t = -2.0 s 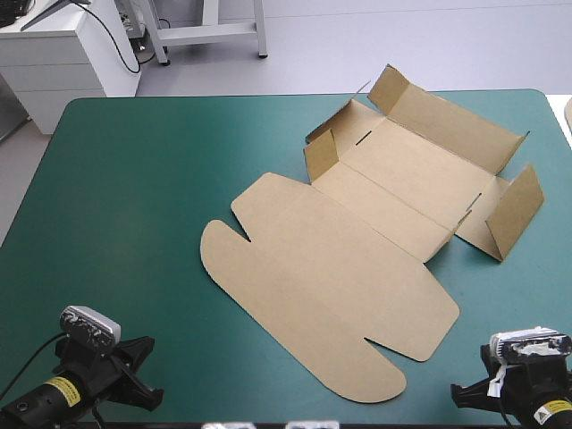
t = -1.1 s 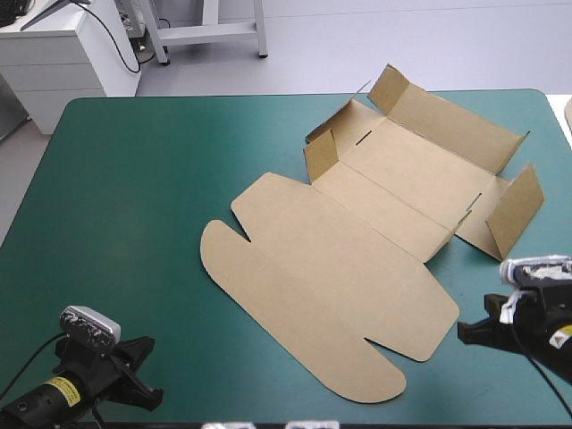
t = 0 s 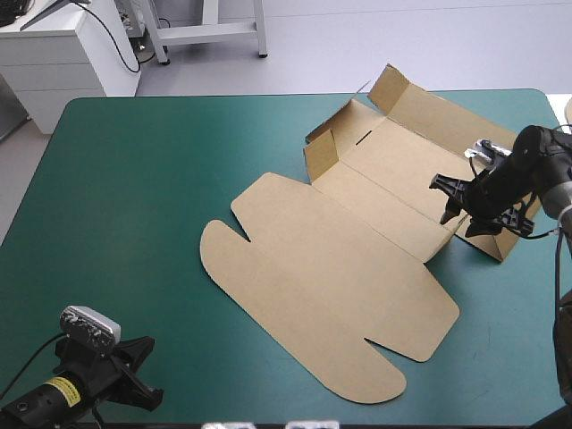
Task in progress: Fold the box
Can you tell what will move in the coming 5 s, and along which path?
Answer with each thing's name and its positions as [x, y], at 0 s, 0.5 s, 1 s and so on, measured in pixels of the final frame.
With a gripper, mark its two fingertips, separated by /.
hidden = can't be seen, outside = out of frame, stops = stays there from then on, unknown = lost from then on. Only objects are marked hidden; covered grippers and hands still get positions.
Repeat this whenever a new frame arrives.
brown cardboard box: [372, 234] [372, 234] [373, 235] [364, 240] [338, 246] [293, 270] [285, 288] [287, 297] stops
right gripper: [442, 223]/[466, 236] [438, 233]/[454, 243] [447, 236]/[451, 240] [438, 205]/[442, 207] [391, 185]/[394, 183] [318, 191]/[319, 187] [290, 199]/[290, 195] [306, 204]/[307, 200] [385, 206]/[389, 203] [464, 209]/[470, 206] [511, 230]/[518, 227]

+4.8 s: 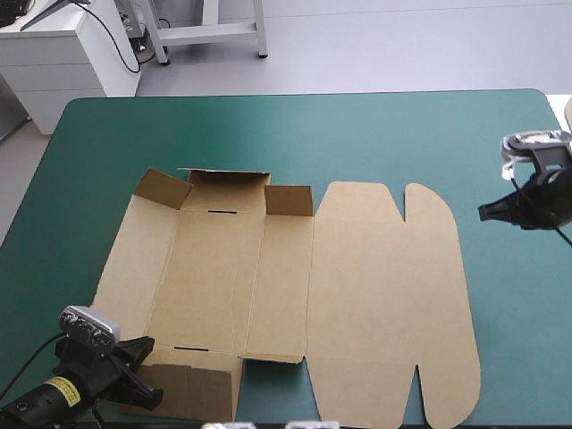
brown cardboard box: [287, 297] [287, 297] [287, 297] [287, 297] [287, 297] [287, 297] [288, 297] [289, 297] [290, 297] [300, 294] [313, 290]
left gripper: [150, 339]/[154, 342] [150, 325]/[154, 329] [169, 278]/[172, 282] [120, 254]/[120, 258] [85, 278]/[85, 282] [101, 277]/[100, 285] [125, 282]/[124, 289] [145, 286]/[143, 293] [144, 289]/[141, 296] [176, 253]/[175, 259] [216, 208]/[216, 213]
right gripper: [510, 210]/[518, 207] [512, 258]/[518, 255] [504, 263]/[510, 260] stops

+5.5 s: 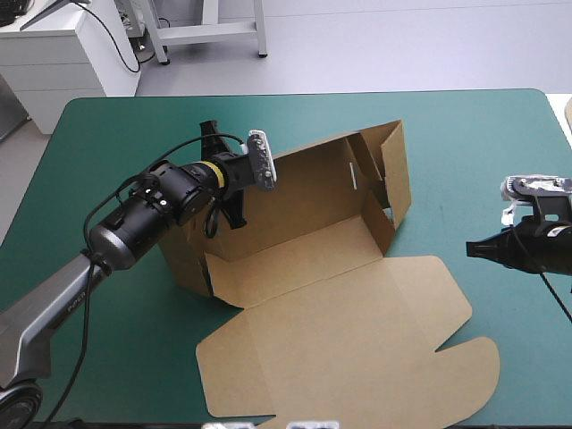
brown cardboard box: [324, 286] [336, 295] [349, 303] [353, 305] [352, 303] stops
left gripper: [255, 164]/[256, 167] [283, 172]/[285, 176] [310, 179]/[312, 183] [321, 180]/[322, 184] [321, 177]/[322, 182] stops
right gripper: [503, 258]/[509, 255] [504, 242]/[509, 238] [504, 224]/[509, 221] [496, 211]/[500, 207] [483, 199]/[486, 196] [469, 188]/[471, 185] [453, 217]/[455, 212] [442, 239]/[444, 227] [441, 248]/[441, 229] [442, 251]/[437, 230] [437, 252]/[427, 232]

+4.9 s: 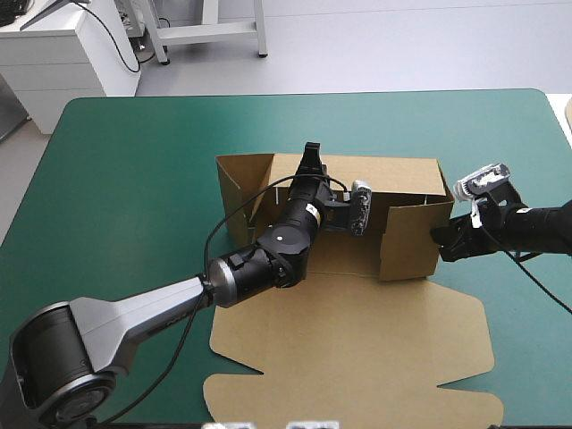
brown cardboard box: [348, 300] [354, 297] [362, 290] [366, 285] [366, 285] [368, 291] [369, 296] [371, 297] [372, 297] [366, 294] [359, 292]
left gripper: [323, 175]/[324, 180] [321, 174]/[321, 179] [319, 174]/[320, 178] [319, 173]/[320, 178] [319, 173]/[320, 178] [326, 170]/[326, 188] [344, 176]/[342, 205] [368, 192]/[364, 222] [365, 201]/[360, 229] [237, 176]/[236, 193] [108, 152]/[111, 158]
right gripper: [441, 254]/[431, 233] [421, 245]/[411, 225] [417, 232]/[412, 210] [419, 221]/[418, 198] [419, 218]/[418, 195] [427, 210]/[430, 200] [434, 205]/[440, 204] [437, 206]/[443, 206] [438, 206]/[444, 205] [430, 200]/[436, 199] [422, 194]/[427, 193]

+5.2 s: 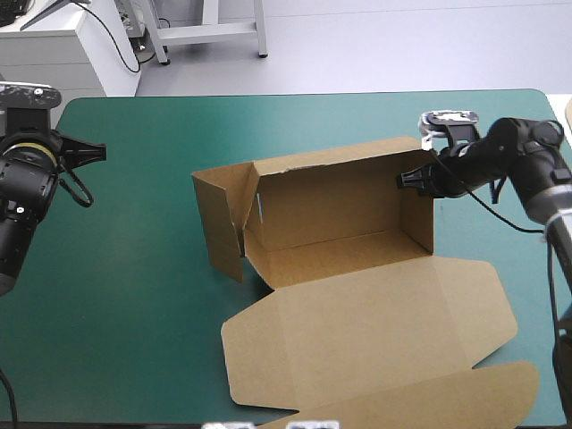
brown cardboard box: [357, 290] [345, 285] [345, 277] [345, 277] [345, 277] [347, 272] [345, 256] [333, 234] [310, 224] [293, 222] [281, 224]
left gripper: [48, 141]/[54, 141] [48, 156]/[53, 156] [53, 161]/[58, 161] [53, 163]/[58, 163] [53, 164]/[58, 164] [64, 164]/[69, 165] [101, 159]/[103, 162] [152, 149]/[152, 154] [175, 142]/[175, 146] [176, 141]/[176, 146] [177, 148]/[177, 152]
right gripper: [418, 191]/[424, 190] [396, 180]/[402, 179] [387, 154]/[405, 154] [386, 161]/[409, 158] [387, 170]/[404, 167] [392, 171]/[398, 170] [398, 151]/[403, 151] [400, 121]/[405, 122] [379, 109]/[384, 110] [359, 108]/[364, 109] [345, 110]/[350, 111]

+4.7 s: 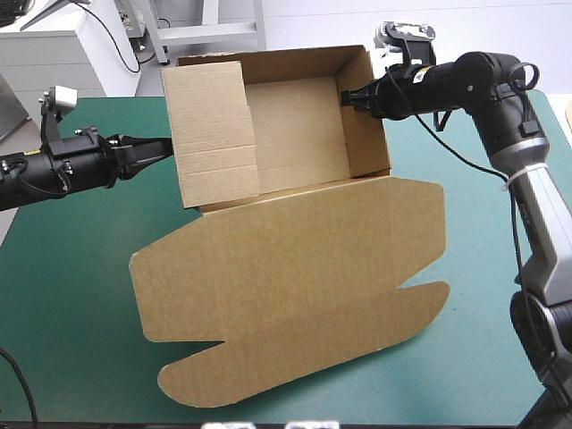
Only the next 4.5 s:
brown cardboard box: [290, 221] [273, 226] [262, 238] [259, 249] [257, 257] [272, 270] [283, 287] [282, 294] stops
left gripper: [176, 142]/[176, 147] [176, 153]/[176, 158] [178, 176]/[178, 183] [177, 189]/[175, 195] [170, 189]/[167, 194] [193, 192]/[189, 194] [216, 205]/[211, 205] [226, 212]/[208, 209] [213, 194]/[187, 191] [180, 161]/[155, 163]
right gripper: [355, 107]/[360, 108] [336, 113]/[342, 114] [315, 124]/[320, 125] [312, 137]/[318, 137] [322, 148]/[328, 148] [344, 163]/[350, 163] [355, 184]/[361, 184] [349, 192]/[365, 190] [345, 186]/[369, 183] [344, 176]/[368, 173]

